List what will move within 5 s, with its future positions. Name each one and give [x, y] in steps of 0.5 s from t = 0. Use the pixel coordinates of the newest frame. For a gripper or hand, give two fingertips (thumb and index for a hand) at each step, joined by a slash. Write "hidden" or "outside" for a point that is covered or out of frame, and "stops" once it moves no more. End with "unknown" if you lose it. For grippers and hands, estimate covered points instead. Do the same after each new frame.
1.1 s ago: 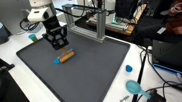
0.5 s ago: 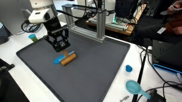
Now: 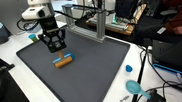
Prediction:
wooden dough roller: [62, 58] [63, 54] [64, 52] [62, 48] [60, 48] [61, 42] [66, 38] [70, 32] [68, 23] [68, 21] [72, 22]
hand on the left: outside [172, 1]/[173, 3] [171, 3]/[173, 6] [172, 8]/[174, 11] outside outside outside outside outside outside outside
hand on the right: [177, 28]/[173, 29] [177, 28]/[173, 29] [177, 28]/[173, 29] [177, 28]/[173, 29] [177, 28]/[173, 29] [178, 26]/[174, 28] stops
gripper: [55, 49]/[62, 46] [53, 43]/[60, 40] [57, 45]/[63, 42] [55, 42]/[61, 39] [53, 41]/[59, 39] [51, 33]/[58, 31] [61, 23]/[68, 21] [61, 21]/[70, 20] [61, 1]/[72, 2] [63, 1]/[71, 2] [68, 5]/[75, 7]

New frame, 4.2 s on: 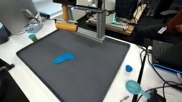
wooden dough roller: [66, 20] [70, 21] [74, 23] [78, 24] [81, 23] [85, 20] [87, 18] [90, 17] [92, 18] stops
gripper: outside/[68, 1] [67, 1]/[73, 3] [70, 9]/[76, 11] [73, 11]/[79, 12] [78, 9]/[83, 11] [81, 6]/[86, 7] [83, 4]/[88, 5] [86, 4]/[91, 5] [88, 4]/[92, 5] [87, 3]/[94, 5] outside

